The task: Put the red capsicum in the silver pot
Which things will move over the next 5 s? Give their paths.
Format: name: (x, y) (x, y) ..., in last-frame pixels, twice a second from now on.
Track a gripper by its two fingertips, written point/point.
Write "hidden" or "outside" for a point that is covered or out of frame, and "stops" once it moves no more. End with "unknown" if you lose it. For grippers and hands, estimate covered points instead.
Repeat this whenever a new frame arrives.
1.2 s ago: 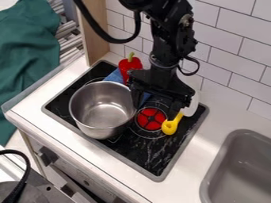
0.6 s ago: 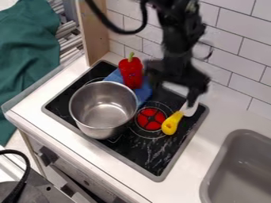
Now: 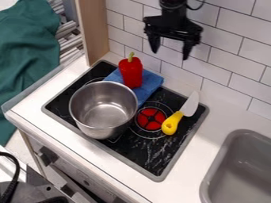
red capsicum: (131, 72) (131, 72) (131, 72) (131, 73) (128, 73) (125, 74) (132, 74) (129, 70) (112, 64) (96, 58) (80, 70)
black robot gripper: (155, 53)/(185, 60) (128, 44)/(156, 49) (121, 47)/(148, 53) (107, 52)/(135, 57) (102, 57)/(129, 61) (108, 60)/(122, 63) (120, 62)/(126, 63) (116, 58)/(122, 60) (98, 53)/(104, 55) (80, 47)/(85, 50) (64, 57)/(68, 60)

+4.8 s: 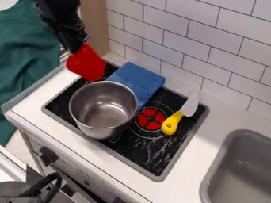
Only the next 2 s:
red capsicum: (86, 63) (74, 80) (76, 92) (87, 106) (101, 117)
black robot gripper: (70, 51)/(75, 54) (58, 66)/(63, 69) (62, 78)/(67, 81) (65, 77)/(77, 86) (72, 71)/(97, 91)

